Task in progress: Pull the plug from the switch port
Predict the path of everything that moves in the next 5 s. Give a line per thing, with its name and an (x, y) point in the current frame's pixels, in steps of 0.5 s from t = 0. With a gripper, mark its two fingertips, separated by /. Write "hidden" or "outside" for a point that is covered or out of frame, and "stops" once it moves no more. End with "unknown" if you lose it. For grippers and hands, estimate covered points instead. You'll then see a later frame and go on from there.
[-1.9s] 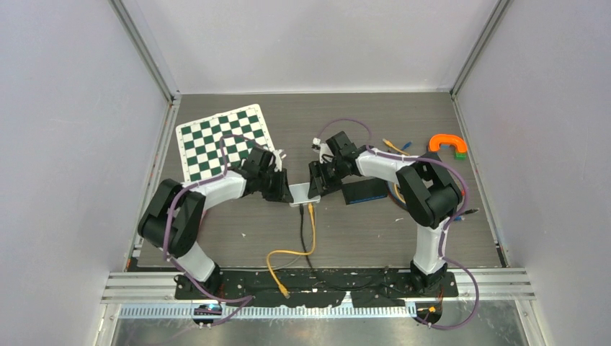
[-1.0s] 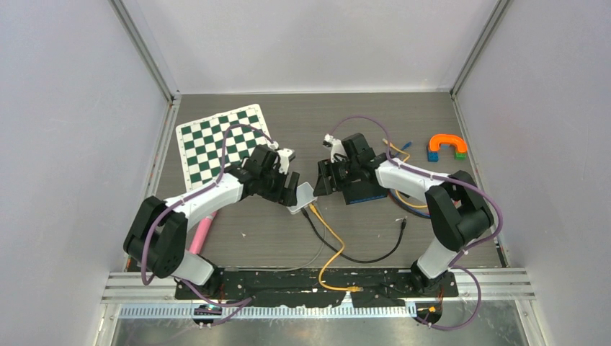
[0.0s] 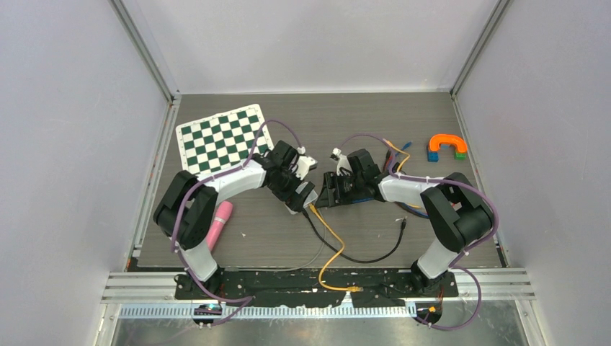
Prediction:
robot's right gripper: (316, 206)/(326, 205) (315, 204)/(324, 205) (311, 201)/(318, 202) (311, 201)/(317, 202) (311, 202)/(317, 203) (312, 204)/(317, 204) (311, 204)/(315, 205) stops

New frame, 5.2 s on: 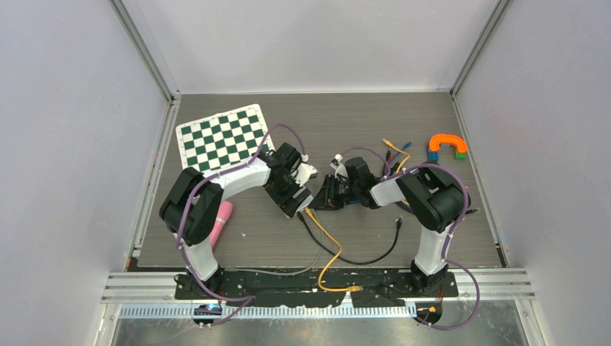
gray ethernet cable: (301, 265) (301, 266) (301, 266) (301, 268) (303, 271) (305, 253) (348, 220) (345, 219) (316, 220) (308, 221) (308, 221)
robot's right gripper: (309, 206)/(312, 208) (311, 207)/(312, 208) (313, 209)/(314, 209) (313, 209)/(314, 209) (318, 214)/(319, 214) (334, 194)/(335, 194) (384, 160)/(385, 160) (348, 147)/(349, 147) (313, 144)/(322, 142) (323, 182)/(331, 182) (306, 209)/(313, 210)

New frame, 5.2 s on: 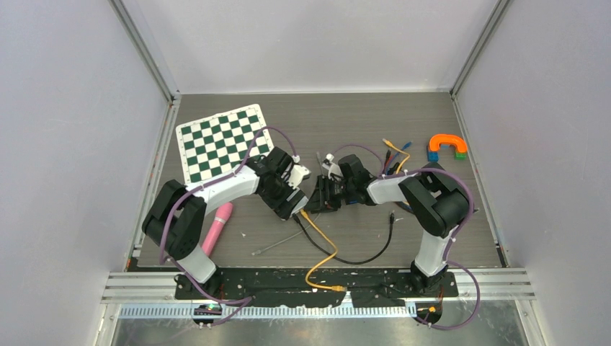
yellow ethernet cable: (323, 256) (323, 257) (323, 257) (321, 257) (322, 257) (322, 257) (322, 257) (322, 257) (328, 261) (335, 259) (350, 224)
robot's right gripper: (304, 209)/(311, 211) (300, 211)/(304, 213) (297, 210)/(301, 213) (297, 210)/(300, 212) (296, 210)/(300, 213) (296, 211)/(299, 213) (298, 207)/(300, 209) (300, 209)/(301, 210) (306, 217)/(307, 217) (314, 212)/(315, 212) (331, 167)/(332, 166)

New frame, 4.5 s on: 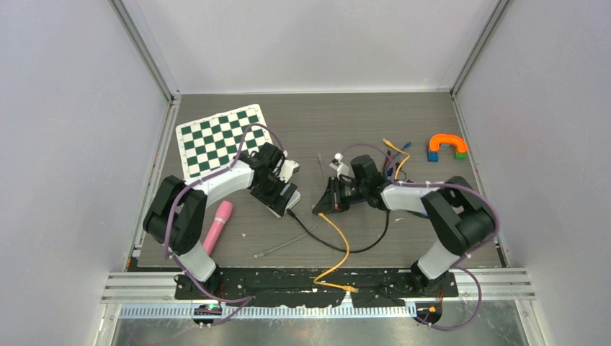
yellow ethernet cable: (335, 259) (350, 224) (343, 210) (335, 198) (334, 198) (334, 198) (332, 197) (332, 196) stops
robot's right gripper: (314, 211)/(315, 212) (332, 166)/(333, 166) (323, 157)/(325, 157) (316, 149)/(324, 151) (326, 159)/(332, 159) (303, 209)/(308, 209) (296, 211)/(302, 211) (293, 213)/(299, 213) (289, 211)/(295, 212) stops

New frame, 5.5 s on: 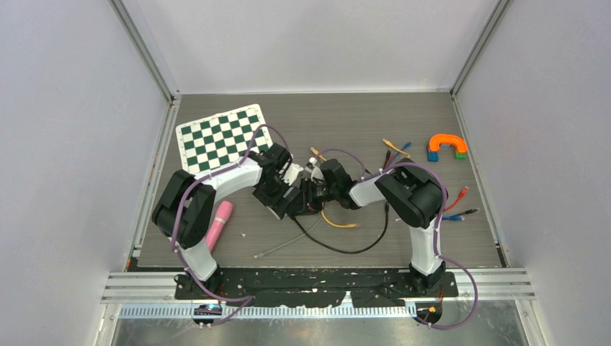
black ethernet cable: (346, 248) (345, 249) (345, 250) (345, 250) (346, 250) (346, 250) (346, 251) (347, 252) (351, 259) (350, 259) (341, 236)
robot's right gripper: (287, 212)/(292, 214) (288, 213)/(290, 214) (287, 213)/(290, 215) (286, 214)/(290, 215) (286, 216)/(291, 218) (288, 214)/(292, 216) (290, 213)/(292, 214) (293, 217)/(295, 218) (296, 229)/(297, 229) (296, 224)/(297, 224) (303, 198)/(304, 198)

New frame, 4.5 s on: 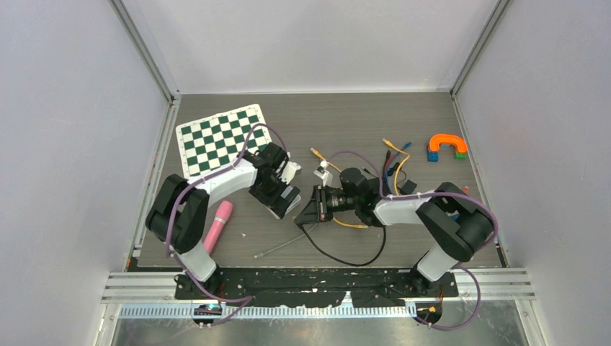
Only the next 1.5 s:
black ethernet cable: (350, 259) (341, 235) (332, 208) (335, 210)
robot's left gripper: (265, 202)/(283, 216) (264, 194)/(286, 208) (257, 182)/(282, 193) (243, 183)/(271, 185)
robot's right gripper: (296, 222)/(297, 222) (304, 195)/(305, 195) (314, 138)/(319, 142) (342, 143)/(360, 147)

